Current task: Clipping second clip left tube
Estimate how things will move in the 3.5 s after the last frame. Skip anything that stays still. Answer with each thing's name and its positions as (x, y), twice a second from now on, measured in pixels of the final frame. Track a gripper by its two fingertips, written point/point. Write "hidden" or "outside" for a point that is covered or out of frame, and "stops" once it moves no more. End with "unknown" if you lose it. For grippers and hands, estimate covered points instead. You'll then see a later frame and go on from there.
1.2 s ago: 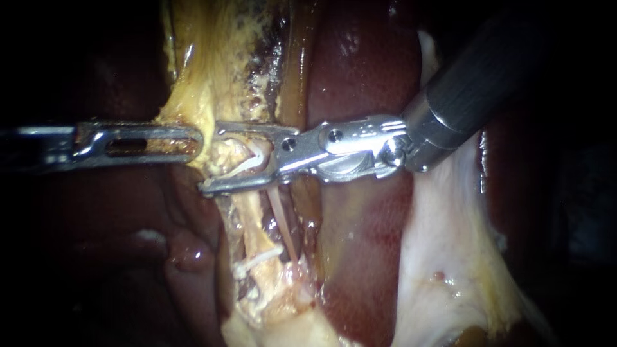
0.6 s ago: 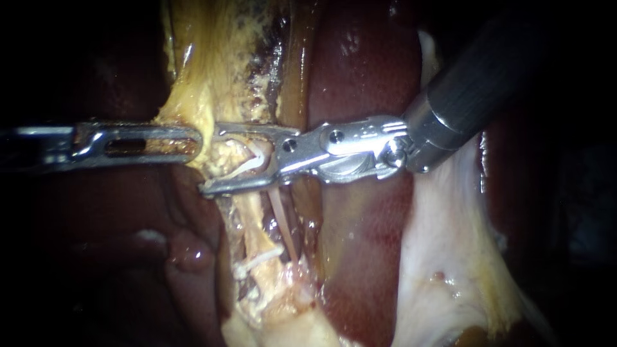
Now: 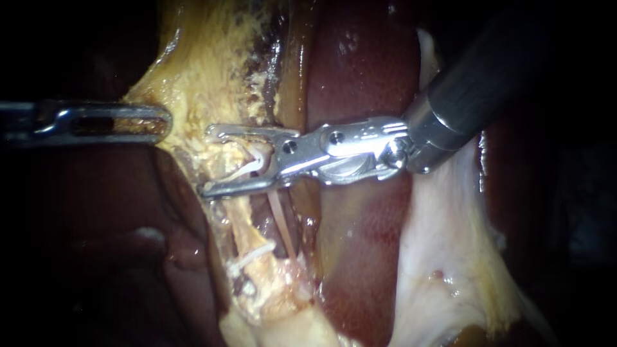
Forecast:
white surgical clip: (243, 159) (270, 187) (288, 232) (283, 232) (275, 235) (260, 250) (252, 257) (246, 258)
right gripper: (207, 131)/(202, 192) (227, 160)/(230, 225) (254, 212)/(257, 269) (251, 213)/(252, 266) (248, 217)/(243, 268) (239, 233)/(230, 287) (233, 241)/(224, 293) (229, 242)/(218, 294)

